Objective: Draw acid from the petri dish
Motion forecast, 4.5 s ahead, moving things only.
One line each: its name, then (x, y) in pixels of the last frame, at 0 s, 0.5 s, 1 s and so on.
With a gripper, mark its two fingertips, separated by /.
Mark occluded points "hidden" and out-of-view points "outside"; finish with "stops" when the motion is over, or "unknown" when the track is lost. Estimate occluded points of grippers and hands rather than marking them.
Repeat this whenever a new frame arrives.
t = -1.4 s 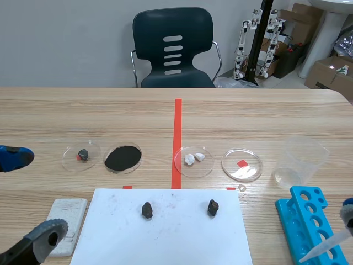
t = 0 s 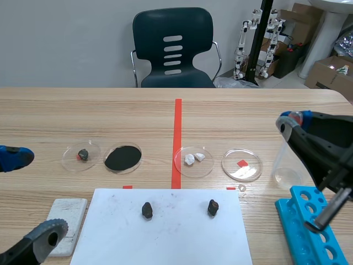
translucent plastic pipette: (283, 147) (270, 143) (257, 139) (246, 137) (248, 143) (249, 145) stops
robot's right gripper: (287, 121)/(288, 120) (247, 98)/(249, 97) (246, 105)/(247, 105) (250, 115)/(251, 115) (253, 121)/(254, 120) (254, 124)/(255, 124) stops

